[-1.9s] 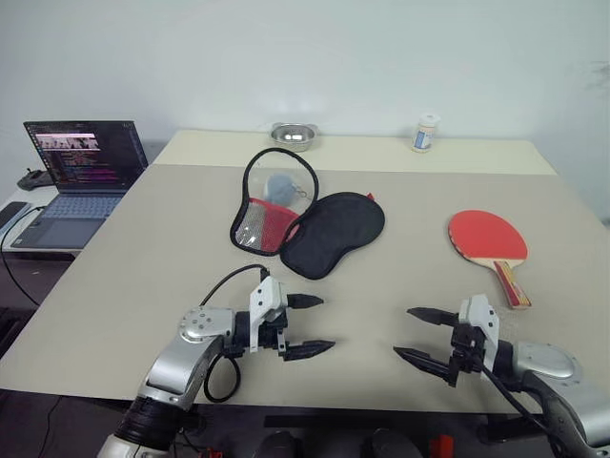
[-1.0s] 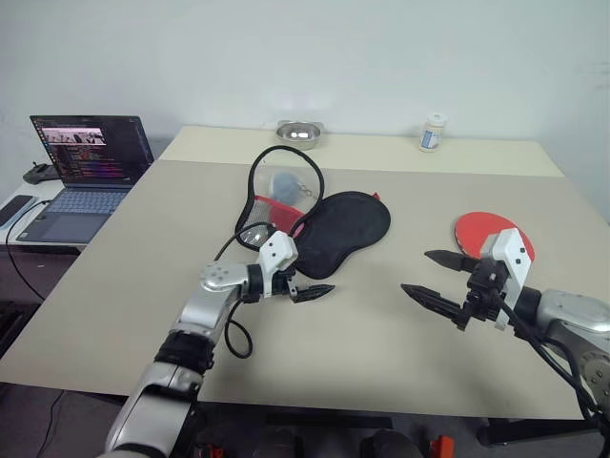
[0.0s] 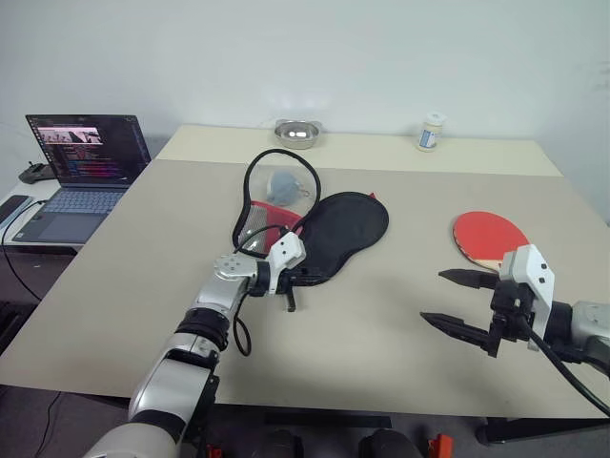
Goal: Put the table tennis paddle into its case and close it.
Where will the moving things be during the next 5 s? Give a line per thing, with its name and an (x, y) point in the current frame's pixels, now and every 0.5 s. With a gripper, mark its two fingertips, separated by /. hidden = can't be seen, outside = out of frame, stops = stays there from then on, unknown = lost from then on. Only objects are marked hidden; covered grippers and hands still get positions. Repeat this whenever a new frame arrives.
red table tennis paddle: (492, 247) (492, 247) (492, 247) (492, 247) (492, 247) (492, 247) (492, 247) (491, 247) (490, 246) (489, 245) (461, 238)
black and red paddle case: (307, 220) (334, 228) (337, 231) (337, 231) (333, 231) (339, 233) (359, 242) stops
blue plush keychain: (283, 188) (296, 192) (296, 194) (296, 194) (292, 194) (295, 194) (311, 201) stops
left gripper: (323, 274)/(325, 278) (371, 279)/(373, 282) (359, 270)/(368, 293) (319, 241)/(329, 272) (306, 248)/(316, 277) (313, 252)/(324, 281) (332, 259)/(342, 288) (340, 259)/(348, 289) (345, 256)/(352, 288) (351, 254)/(356, 286) (345, 256)/(351, 288)
right gripper: (438, 274)/(419, 313) (451, 274)/(433, 315) (461, 254)/(436, 286) (416, 256)/(390, 274) (384, 259)/(372, 271) (394, 264)/(389, 272) (422, 271)/(420, 276) (443, 269)/(437, 275) (474, 264)/(460, 271) (505, 260)/(484, 268) (475, 257)/(459, 264)

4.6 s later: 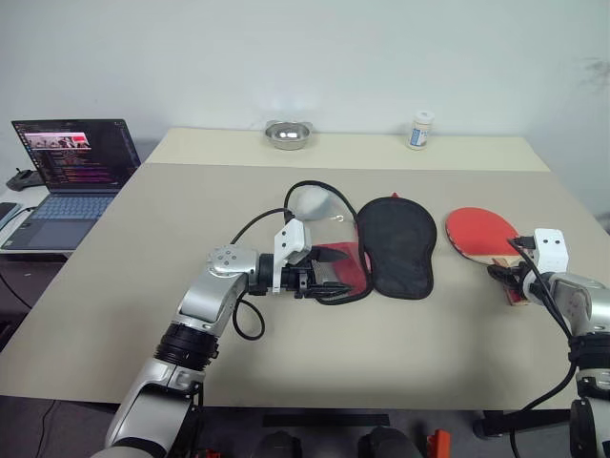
red table tennis paddle: (489, 244) (453, 236) (418, 227) (397, 223) (398, 229) (399, 234) (406, 236) (404, 235) (404, 235) (404, 235) (390, 233)
black and red paddle case: (361, 244) (359, 244) (357, 244) (356, 243) (359, 244) (362, 244) (369, 244) (403, 243) (403, 243) (403, 243) (390, 240)
left gripper: (350, 255)/(355, 287) (344, 256)/(350, 288) (338, 258)/(346, 289) (330, 259)/(339, 289) (309, 262)/(316, 282) (288, 266)/(293, 275) (317, 250)/(319, 255) (413, 214)/(415, 218) (329, 236)/(331, 239) (326, 233)/(328, 237) (325, 233)/(326, 237)
right gripper: (505, 260)/(487, 268) (468, 256)/(451, 263) (430, 251)/(416, 257) (408, 247)/(394, 255) (407, 241)/(389, 264) (405, 236)/(384, 272) (427, 241)/(404, 280) (474, 219)/(444, 253) (463, 231)/(431, 240) (451, 248)/(420, 254) (406, 251)/(403, 255)

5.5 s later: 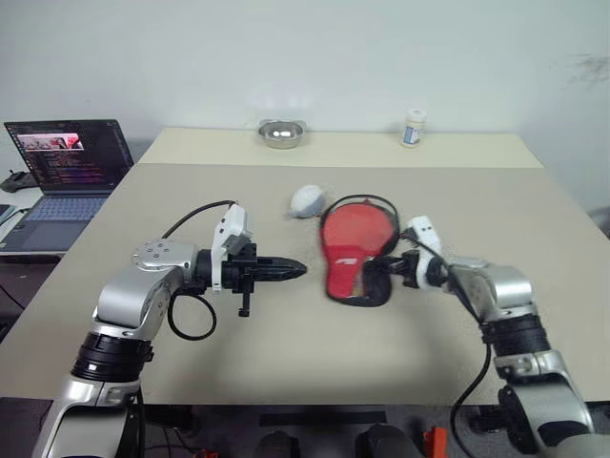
red table tennis paddle: (358, 241) (344, 281) (354, 302) (357, 305) stops
black and red paddle case: (359, 247) (344, 292) (355, 314) (358, 317) stops
blue plush keychain: (307, 201) (269, 228) (277, 246) (282, 245) (283, 246) (280, 246) (282, 245) (281, 246) (280, 246) (293, 240) (317, 225)
left gripper: (306, 267)/(307, 271) (315, 296)/(316, 300) (317, 300)/(317, 304) (317, 300)/(317, 304) (320, 300)/(320, 304) (321, 293)/(321, 297) (307, 258)/(315, 275) (294, 236)/(309, 261) (280, 237)/(298, 260) (291, 233)/(303, 249) (316, 222)/(322, 228)
right gripper: (367, 262)/(364, 266) (361, 304)/(358, 309) (372, 327)/(370, 331) (379, 331)/(376, 336) (384, 338)/(381, 344) (384, 276)/(367, 304) (362, 272)/(340, 298) (353, 275)/(331, 300) (349, 276)/(326, 301) (347, 277)/(324, 304) (348, 279)/(326, 308)

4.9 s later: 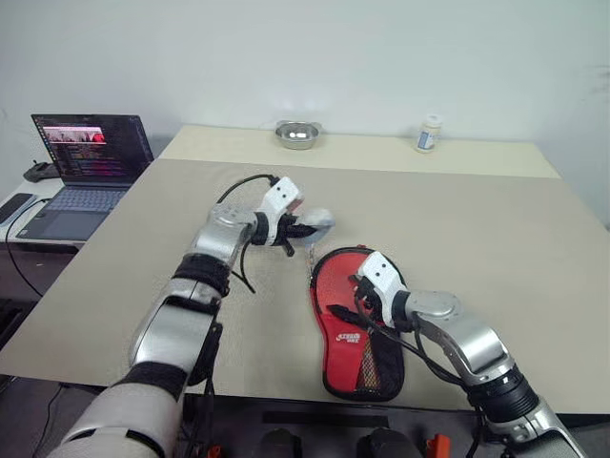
blue plush keychain: (313, 226) (343, 214) (397, 217) (427, 230) (426, 256) (414, 242) (426, 243) (425, 243) (425, 244) (429, 244) (454, 264)
left gripper: (312, 224)/(317, 230) (344, 211)/(350, 217) (398, 214)/(402, 222) (426, 226)/(428, 236) (424, 239)/(428, 267) (397, 212)/(412, 245) (359, 210)/(370, 244) (371, 247)/(380, 283) (381, 274)/(387, 311) (379, 274)/(385, 312) (383, 276)/(390, 314)
right gripper: (348, 278)/(326, 306) (349, 285)/(327, 316) (350, 289)/(328, 321) (348, 291)/(326, 323) (345, 290)/(323, 322) (345, 290)/(323, 322) (365, 282)/(344, 318) (406, 245)/(380, 271) (427, 225)/(407, 233) (427, 235)/(416, 239) (454, 253)/(445, 257)

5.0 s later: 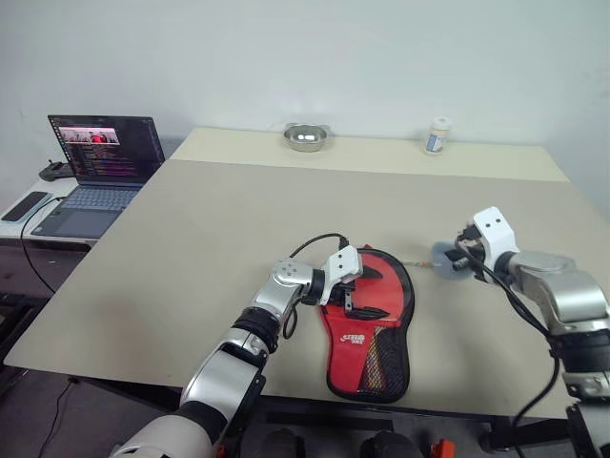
red table tennis paddle: (368, 309) (374, 315) (380, 322) (381, 325) (377, 323) (374, 322) (370, 319) (359, 313) (353, 312) (356, 312) (359, 310)
black and red paddle case: (369, 322) (374, 328) (379, 334) (380, 338) (376, 336) (373, 335) (370, 332) (361, 326) (356, 324) (359, 325) (362, 323)
blue plush keychain: (454, 260) (461, 321) (469, 382) (459, 405) (471, 349) (464, 340) (460, 336) (453, 330) (452, 329) (457, 332) (458, 331)
left gripper: (383, 276)/(390, 314) (388, 278)/(395, 316) (392, 281)/(401, 319) (391, 280)/(400, 318) (386, 275)/(396, 312) (372, 264)/(377, 305) (353, 283)/(354, 326) (348, 294)/(348, 338) (356, 295)/(355, 340) (360, 284)/(363, 325) (365, 285)/(366, 323)
right gripper: (454, 249)/(444, 253) (460, 312)/(451, 318) (465, 375)/(458, 383) (457, 397)/(449, 406) (457, 294)/(443, 323) (427, 266)/(406, 278) (411, 270)/(403, 277) (389, 261)/(386, 266) (374, 253)/(368, 259) (409, 238)/(388, 255) (441, 301)/(423, 337)

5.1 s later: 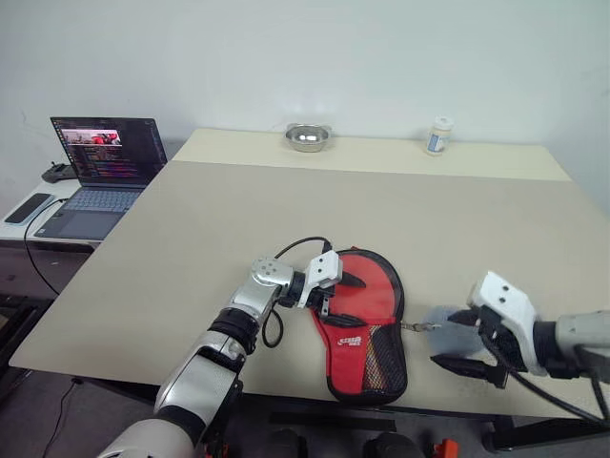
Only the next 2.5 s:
red table tennis paddle: (359, 310) (360, 310) (364, 312) (376, 317) stops
black and red paddle case: (362, 323) (363, 323) (367, 324) (377, 329) stops
blue plush keychain: (458, 331) (455, 329) (455, 322) (470, 389) (466, 452) (458, 456)
left gripper: (366, 285)/(367, 323) (368, 286)/(368, 324) (372, 286)/(373, 324) (382, 291)/(385, 328) stops
right gripper: (447, 318)/(430, 358) (454, 327)/(444, 344) (456, 317)/(453, 331) (478, 385)/(476, 399) (474, 447)/(471, 456) (466, 446)/(463, 456)

